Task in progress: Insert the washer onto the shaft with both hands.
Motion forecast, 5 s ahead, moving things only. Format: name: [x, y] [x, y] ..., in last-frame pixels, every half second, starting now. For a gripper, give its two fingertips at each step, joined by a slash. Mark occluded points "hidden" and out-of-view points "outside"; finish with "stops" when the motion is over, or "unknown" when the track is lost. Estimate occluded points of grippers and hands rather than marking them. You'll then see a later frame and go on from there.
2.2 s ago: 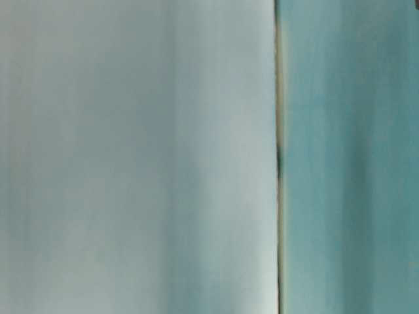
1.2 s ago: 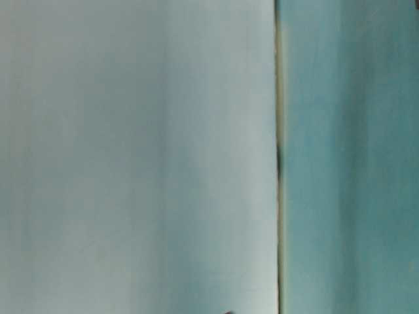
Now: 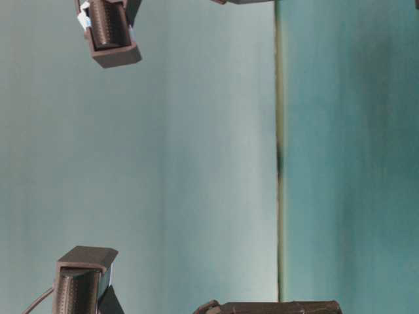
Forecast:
left gripper: [339, 307]/[331, 313] [354, 305]/[346, 313] [369, 302]/[361, 313] [409, 294]/[409, 312] [418, 291]/[418, 310] [418, 291]/[418, 310] [418, 291]/[418, 310] [418, 291]/[418, 310] [418, 291]/[418, 310] [418, 291]/[418, 310] [418, 290]/[418, 306]
right gripper: outside outside [354, 16]/[351, 0] [379, 19]/[385, 0] [394, 20]/[406, 0] [403, 15]/[413, 0] [412, 9]/[418, 0] [413, 8]/[418, 0] [414, 8]/[418, 0] [412, 10]/[418, 0] [415, 8]/[418, 0]

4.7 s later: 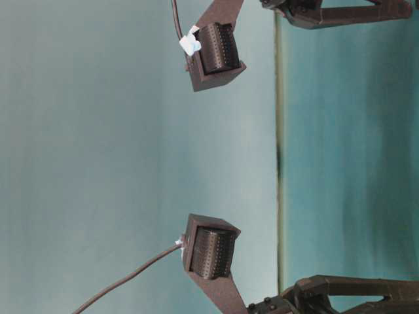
threaded steel shaft: hidden hidden hidden [417, 34] [396, 50] [376, 54] [376, 58] [372, 77] [357, 98] [354, 107] [347, 112]
silver ring washer: hidden hidden hidden hidden [395, 280] [353, 271] [310, 246] [301, 219] [304, 195] [304, 177] [307, 171]
left gripper: [418, 291]/[418, 310] [418, 289]/[418, 304] [418, 294]/[418, 307] [418, 297]/[418, 310] [404, 284]/[410, 295] [352, 263]/[362, 272] [307, 238]/[318, 244] [299, 211]/[308, 215] [303, 186]/[310, 190] [303, 167]/[310, 171] [307, 161]/[314, 164]
right gripper: [411, 10]/[418, 0] [418, 7]/[418, 0] [418, 5]/[418, 0] [418, 8]/[418, 2] [405, 24]/[409, 18] [393, 28]/[401, 22] [397, 33]/[406, 27] [394, 54]/[404, 48] [381, 78]/[392, 73] [378, 87]/[388, 82] [371, 93]/[382, 87]

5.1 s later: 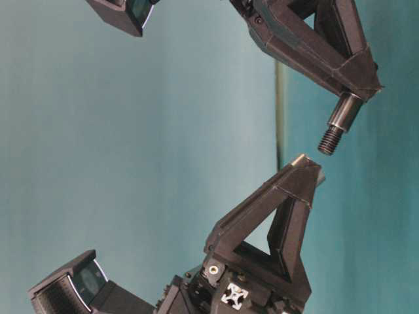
threaded steel shaft: [345, 113] [343, 117] [342, 122] [340, 125] [341, 126] [338, 128] [338, 128] [338, 129] [338, 129] [339, 129] [344, 127]
silver ring washer: [308, 170] [313, 169] [317, 165] [323, 155] [333, 143] [336, 132] [339, 125] [340, 123] [340, 121] [342, 119] [347, 117]
left gripper: [308, 161]/[315, 164] [313, 159]/[320, 163] [316, 155]/[324, 158] [323, 145]/[331, 146] [332, 134]/[341, 133] [337, 123]/[345, 121] [339, 117]/[349, 113] [338, 121]/[355, 111] [337, 125]/[361, 109] [336, 143]/[366, 126] [336, 217]/[368, 224]
right gripper: [369, 94]/[380, 89] [366, 98]/[378, 93] [363, 104]/[375, 100] [362, 107]/[373, 102] [363, 107]/[375, 103] [360, 110]/[371, 105] [360, 110]/[371, 105] [360, 110]/[371, 105] [360, 109]/[371, 105] [360, 109]/[372, 105] [365, 106]/[377, 102]

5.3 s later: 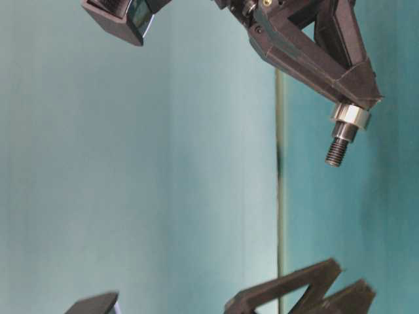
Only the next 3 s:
left gripper: [336, 264]/[369, 285] [326, 280]/[356, 304] [322, 286]/[350, 312] stops

